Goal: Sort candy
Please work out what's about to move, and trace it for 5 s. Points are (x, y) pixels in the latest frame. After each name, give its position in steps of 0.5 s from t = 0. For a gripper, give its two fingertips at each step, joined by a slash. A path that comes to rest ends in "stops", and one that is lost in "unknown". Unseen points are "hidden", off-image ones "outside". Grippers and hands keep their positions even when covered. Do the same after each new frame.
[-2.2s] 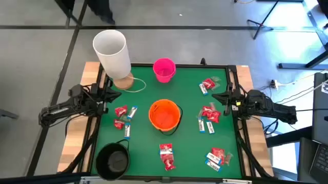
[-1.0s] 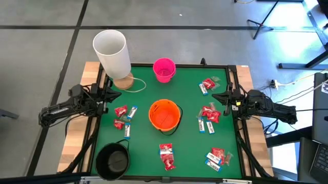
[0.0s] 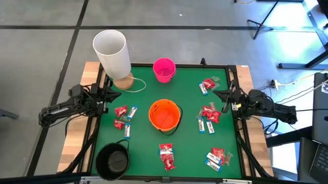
red candy packet: (209, 83) (209, 83) (209, 83) (209, 83) (209, 83) (208, 83) (208, 83) (208, 83) (204, 80) (198, 77) (189, 90)
robot's right gripper: (213, 91)/(213, 91) (213, 94)/(213, 94) (218, 97)/(218, 97) (210, 95)/(210, 95) (211, 84)/(211, 83) (209, 83)/(214, 80) (208, 83)/(213, 81) (208, 85)/(211, 83) (210, 79)/(211, 79) (200, 79)/(200, 79) (190, 93)/(190, 93)

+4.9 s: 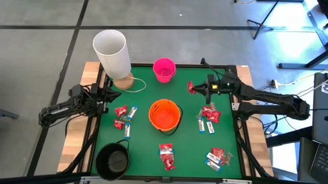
red candy packet: (192, 87) (181, 101) (175, 109) (170, 115) (165, 121) stops
robot's left gripper: (121, 94)/(121, 94) (121, 94)/(121, 94) (121, 94)/(121, 94) (121, 94)/(121, 94) (121, 94)/(121, 94) (121, 94)/(121, 94) (119, 82)/(119, 82) (127, 83)/(127, 83) (136, 84)/(136, 84) (142, 85)/(143, 90) (143, 87)/(144, 91)
robot's right gripper: (192, 90)/(192, 89) (182, 103)/(182, 102) (171, 110)/(171, 108) (171, 111)/(171, 106) (183, 99)/(185, 92) (200, 89)/(204, 84) (207, 87)/(212, 84) (203, 89)/(207, 86) (203, 89)/(207, 87) (202, 92)/(207, 89) (204, 91)/(206, 89)

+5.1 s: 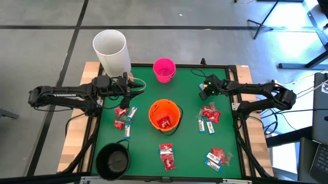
blue and white candy bar: (203, 89) (202, 88) (191, 82) (183, 95) (172, 103) (172, 103) (173, 103) (172, 103) (159, 111) (138, 127) (117, 149)
robot's left gripper: (143, 87)/(144, 91) (143, 86)/(144, 91) (149, 88)/(149, 93) (158, 91)/(158, 96) (168, 98)/(168, 103) (167, 99)/(167, 105) (167, 101)/(167, 103) (167, 102)/(167, 102) (154, 105)/(154, 105) (132, 129)/(132, 129) (113, 146)/(113, 146)
robot's right gripper: (204, 90)/(206, 89) (204, 88)/(204, 88) (193, 84)/(193, 84) (185, 96)/(185, 96) (176, 103)/(176, 103) (176, 104)/(176, 104) (176, 104)/(176, 104) (176, 104)/(176, 103) (183, 101)/(182, 95) (186, 98)/(185, 92) (186, 98)/(185, 93)

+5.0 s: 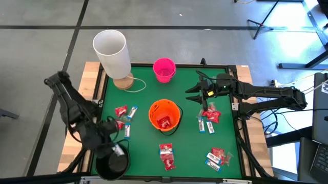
blue and white candy bar: (117, 149) (115, 149) (116, 166) stops
robot's left gripper: (113, 146)/(113, 146) (112, 147)/(112, 147) (111, 143)/(112, 146) (120, 115)/(122, 118) (121, 111)/(123, 114) (121, 107)/(125, 111) (121, 109)/(124, 112) (126, 108)/(126, 108) (125, 105)/(126, 106) (120, 109)/(124, 112) (122, 109)/(122, 109)

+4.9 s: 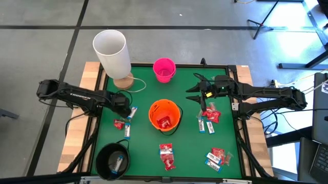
red candy packet: hidden (131, 98) (144, 102) (157, 107) (163, 109) (163, 109) (162, 116) (161, 119) stops
robot's left gripper: (121, 109)/(122, 110) (133, 102)/(133, 102) (158, 103)/(158, 103) (164, 111)/(164, 111) (164, 111)/(164, 111) (164, 109)/(164, 112) (163, 107)/(165, 113) (142, 103)/(145, 110) (123, 112)/(127, 119) (116, 119)/(121, 125) (116, 123)/(120, 128)

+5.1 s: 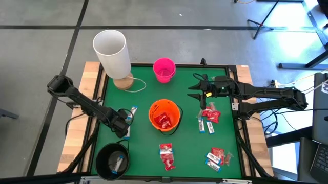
red candy packet: hidden hidden hidden (140, 115) (159, 112) (166, 112) (166, 112) (166, 111) (164, 110) stops
robot's left gripper: (116, 123)/(119, 128) (118, 125)/(118, 125) (120, 121)/(120, 121) (143, 116)/(143, 116) (159, 112)/(159, 112) (168, 111)/(168, 111) (168, 111)/(168, 111) (167, 111)/(167, 113) (166, 109)/(166, 115) (164, 107)/(164, 115) (163, 108)/(163, 118)

